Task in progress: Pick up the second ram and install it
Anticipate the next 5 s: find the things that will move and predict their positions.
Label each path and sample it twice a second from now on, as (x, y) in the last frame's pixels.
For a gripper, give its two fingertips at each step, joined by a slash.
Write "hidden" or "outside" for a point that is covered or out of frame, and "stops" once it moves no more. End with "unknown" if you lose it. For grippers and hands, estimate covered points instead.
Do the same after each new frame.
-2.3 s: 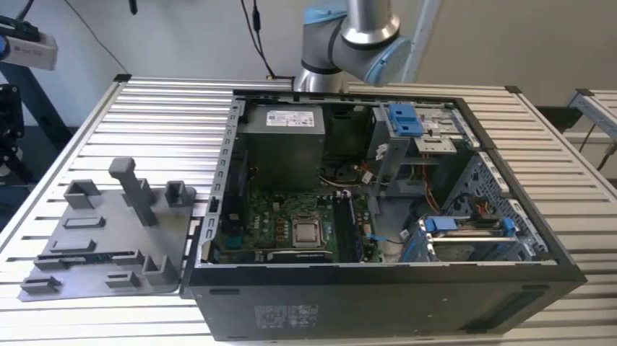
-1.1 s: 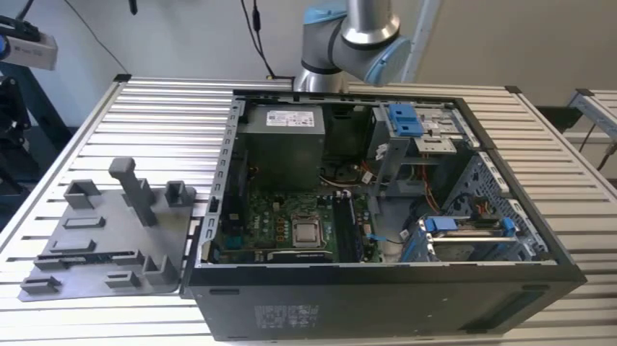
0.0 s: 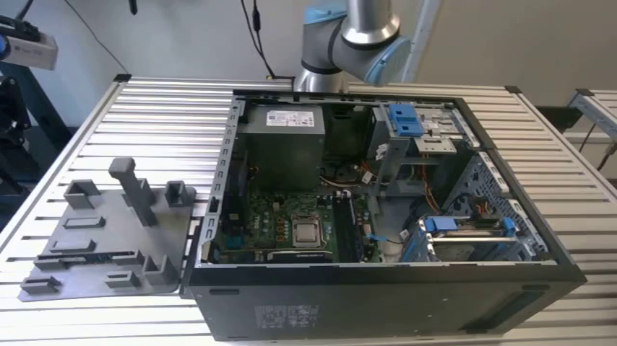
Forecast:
gripper: (28, 175)/(13, 196) (30, 177)/(15, 199) (34, 182)/(20, 203) (36, 185)/(23, 206) (36, 185)/(23, 206) (36, 185)/(23, 206) (38, 188)/(25, 209) (42, 192)/(29, 213) (48, 197)/(37, 218) (53, 202)/(42, 223) (56, 207)/(46, 227)

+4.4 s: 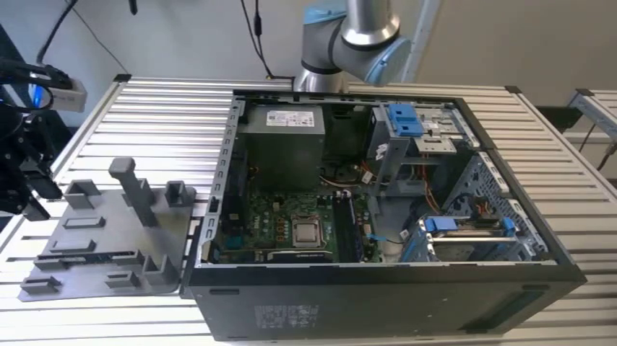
gripper: (52, 201)/(42, 222) (55, 206)/(45, 226) (57, 208)/(47, 228) (58, 209)/(49, 230) (62, 214)/(53, 234) (65, 218)/(56, 239) (68, 223)/(59, 243) (71, 227)/(63, 247) (74, 230)/(66, 251) (77, 234)/(69, 254) (80, 237)/(73, 257)

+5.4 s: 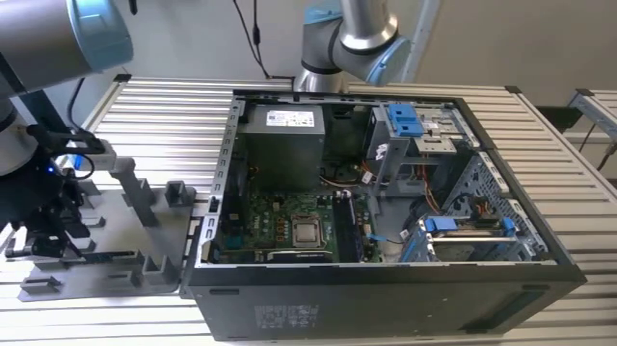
gripper: (82, 240)/(75, 260) (85, 243)/(78, 263) (87, 246)/(81, 266) (90, 250)/(84, 269) (91, 252)/(85, 272) (91, 253)/(85, 272) (91, 253)/(85, 272) (90, 256)/(86, 270) (88, 261)/(88, 264) stops

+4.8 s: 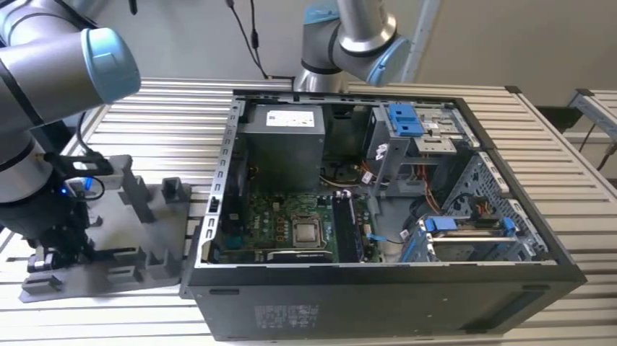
RAM stick: (86, 257) (84, 254) (82, 252) (80, 249) (78, 247) (76, 244) (74, 241) (72, 239) (70, 236) (67, 234) (66, 232)
gripper: (88, 261)/(88, 264) (86, 258)/(85, 261) (85, 257)/(84, 259) (83, 254)/(82, 257) (81, 252)/(80, 255) (77, 248)/(76, 251) (74, 245)/(73, 248) (72, 242)/(71, 245) (70, 240)/(69, 243) stops

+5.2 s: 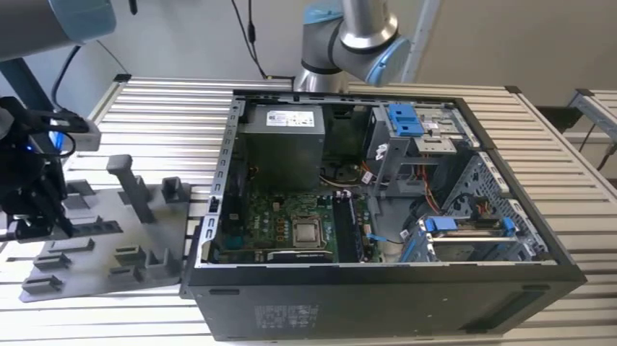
RAM stick: (66, 232) (64, 230) (63, 229) (62, 228) (62, 228) (62, 227) (60, 225) (57, 222) (54, 220) (50, 215) (45, 209)
gripper: (66, 237)/(65, 240) (64, 236)/(63, 239) (63, 236)/(62, 239) (62, 235)/(60, 238) (61, 233)/(59, 236) (60, 233)/(59, 236) (58, 231)/(57, 234) (54, 227)/(53, 230) (53, 226)/(52, 229) (49, 222)/(48, 225) (42, 215)/(40, 218)

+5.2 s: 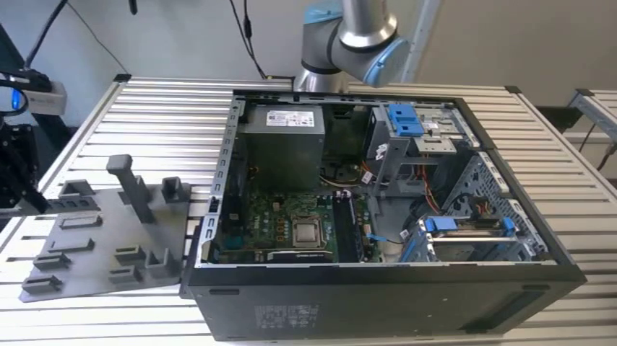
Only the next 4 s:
RAM stick: (43, 207) (36, 200) (31, 194) (26, 189) (20, 183) (14, 177) (10, 170) stops
gripper: (39, 212)/(37, 215) (31, 205)/(30, 208) (25, 200)/(24, 203) (20, 195)/(18, 198) (14, 189)/(12, 192) (6, 182)/(4, 185) outside stops

